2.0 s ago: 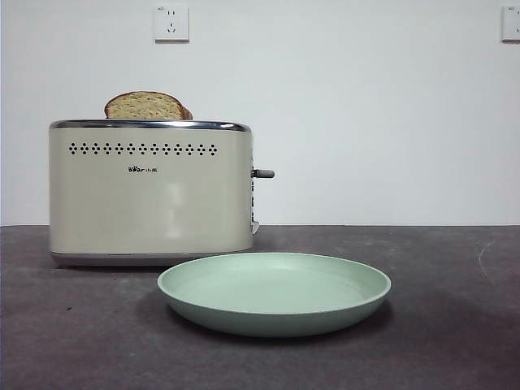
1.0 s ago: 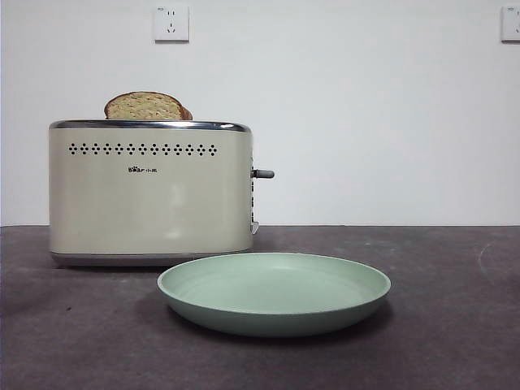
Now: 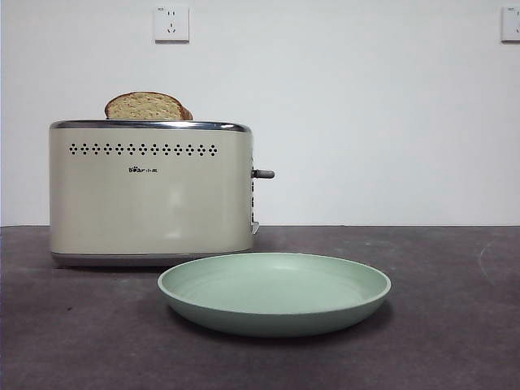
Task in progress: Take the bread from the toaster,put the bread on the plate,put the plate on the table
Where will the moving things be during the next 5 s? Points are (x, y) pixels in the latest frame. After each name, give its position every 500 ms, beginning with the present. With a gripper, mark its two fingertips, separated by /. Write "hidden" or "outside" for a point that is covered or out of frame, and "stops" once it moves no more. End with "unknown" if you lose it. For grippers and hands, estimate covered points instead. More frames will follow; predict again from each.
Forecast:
slice of bread: (147, 141) (147, 141) (147, 141) (147, 141) (147, 141) (149, 140) (152, 118) (150, 64) (145, 26) hidden (58, 0)
left gripper: outside outside outside (116, 47)/(83, 60) (139, 83)/(109, 91) (140, 109)/(121, 111) (135, 86)/(130, 86) (138, 61)/(132, 61) outside outside outside

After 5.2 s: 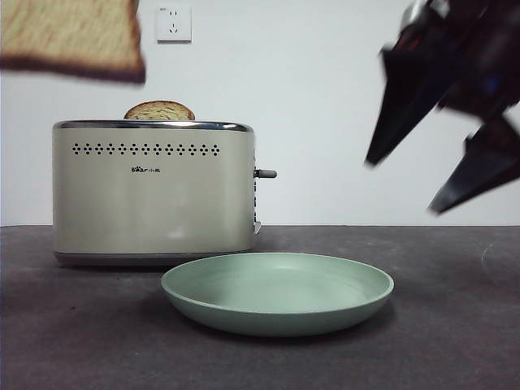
slice of bread: (58, 0) (35, 29) (76, 2) (187, 53) (242, 161) (265, 173) (315, 179) (362, 224) (353, 260) stops
light green plate: (275, 293) (276, 293) (271, 288) (218, 139) (221, 173) (243, 183) (301, 186) (360, 225) (350, 264) (349, 268) (349, 268)
left gripper: outside outside outside outside (199, 115)/(180, 134) (212, 56)/(148, 122) (143, 33)/(77, 99) outside outside outside outside
right gripper: (370, 163)/(433, 210) (346, 279)/(390, 300) (359, 269)/(365, 272) (327, 147)/(333, 151) (331, 156)/(337, 160) (350, 165)/(356, 169) (394, 174)/(399, 177) (436, 215)/(441, 218) (419, 256)/(438, 263) (425, 180)/(480, 200) outside

